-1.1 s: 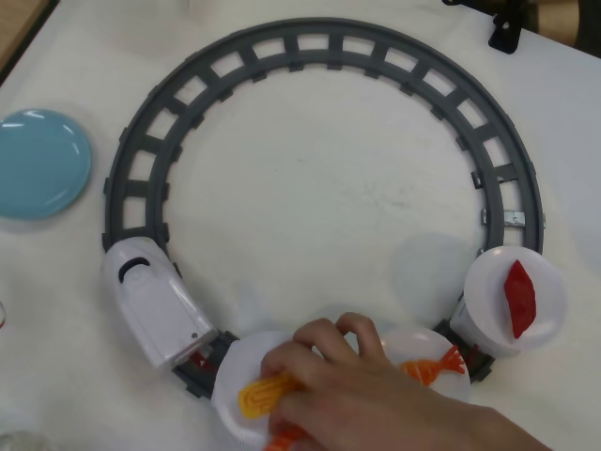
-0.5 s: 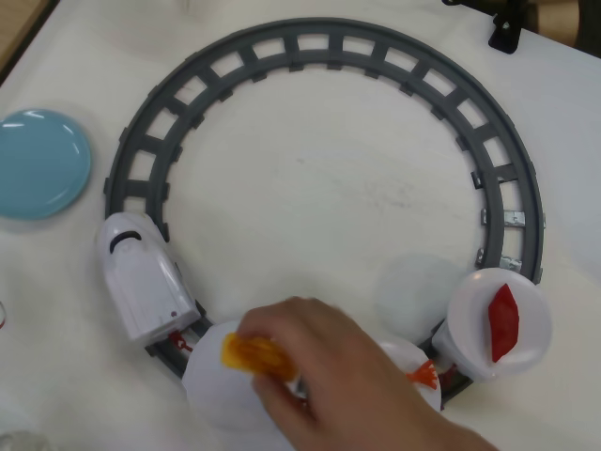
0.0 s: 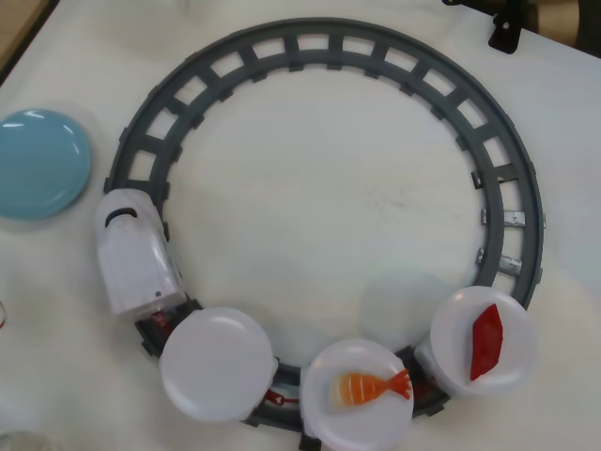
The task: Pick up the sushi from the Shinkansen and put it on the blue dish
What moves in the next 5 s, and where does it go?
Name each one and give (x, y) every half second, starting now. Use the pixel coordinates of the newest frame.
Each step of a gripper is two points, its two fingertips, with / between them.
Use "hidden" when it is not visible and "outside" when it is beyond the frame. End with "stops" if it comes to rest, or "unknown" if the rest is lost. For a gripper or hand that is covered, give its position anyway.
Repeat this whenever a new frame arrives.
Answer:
white toy Shinkansen locomotive: (138, 254) (132, 232) (132, 210) (132, 188) (132, 165) (139, 145) (146, 125) (159, 107) (173, 90) (190, 76) (209, 62)
first train car with white plate: (218, 365) (198, 348) (181, 329) (164, 309) (146, 290) (137, 267) (128, 244) (124, 219) (122, 195) (122, 169) (130, 148)
second train car with white plate: (357, 396) (330, 397) (302, 391) (275, 385) (248, 380) (224, 367) (202, 353) (181, 335) (163, 315) (147, 292) (135, 269)
third train car with white plate: (480, 342) (462, 357) (439, 368) (415, 380) (392, 391) (364, 395) (336, 397) (307, 396) (279, 390) (251, 381) (226, 369)
orange salmon sushi: hidden (197, 348) (179, 328) (161, 308) (143, 288) (132, 264) (123, 239) (118, 215) (116, 192) (116, 170) (85, 120)
orange shrimp sushi: (369, 388) (344, 390) (316, 385) (289, 379) (262, 374) (238, 362) (214, 350) (192, 334) (172, 314) (155, 290) (141, 266)
red tuna sushi: (486, 342) (466, 358) (441, 369) (416, 381) (391, 392) (362, 395) (333, 398) (304, 395) (275, 389) (246, 378) (220, 365)
white robot gripper: outside outside outside outside (57, 223)/(64, 258) (64, 189)/(71, 241) (74, 163)/(78, 226) (99, 169)/(92, 226) (115, 170)/(112, 220) (104, 153)/(102, 187) (69, 106)/(72, 137)

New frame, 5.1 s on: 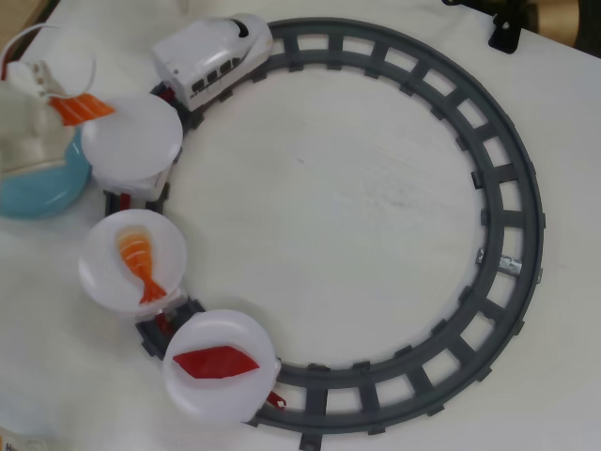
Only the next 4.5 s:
white toy Shinkansen locomotive: (213, 59) (232, 49) (253, 39) (274, 34) (296, 30) (318, 30) (339, 31) (361, 32) (381, 37) (397, 41)
first train car with white plate: (132, 144) (142, 124) (155, 105) (168, 87) (184, 71) (203, 58) (221, 45) (240, 33) (262, 25) (279, 19)
second train car with white plate: (133, 264) (127, 241) (122, 218) (122, 195) (124, 171) (133, 150) (143, 129) (153, 109) (167, 91) (177, 77)
third train car with white plate: (221, 366) (198, 351) (178, 335) (161, 315) (146, 292) (138, 269) (130, 245) (123, 222) (122, 198) (122, 179)
orange salmon sushi: (77, 108) (8, 152) (1, 162) (0, 160) (8, 166) (8, 169) (7, 172) stops
orange shrimp sushi: (139, 261) (131, 239) (127, 215) (126, 191) (128, 167) (135, 145) (143, 122) (152, 101) (164, 83) (174, 70)
red tuna sushi: (215, 362) (193, 345) (173, 327) (156, 306) (142, 283) (134, 259) (126, 235) (120, 210) (120, 186) (119, 166)
white robot gripper: (61, 95)/(65, 126) (0, 140)/(2, 172) (0, 149)/(0, 180) outside (0, 152)/(2, 186) outside outside outside outside outside

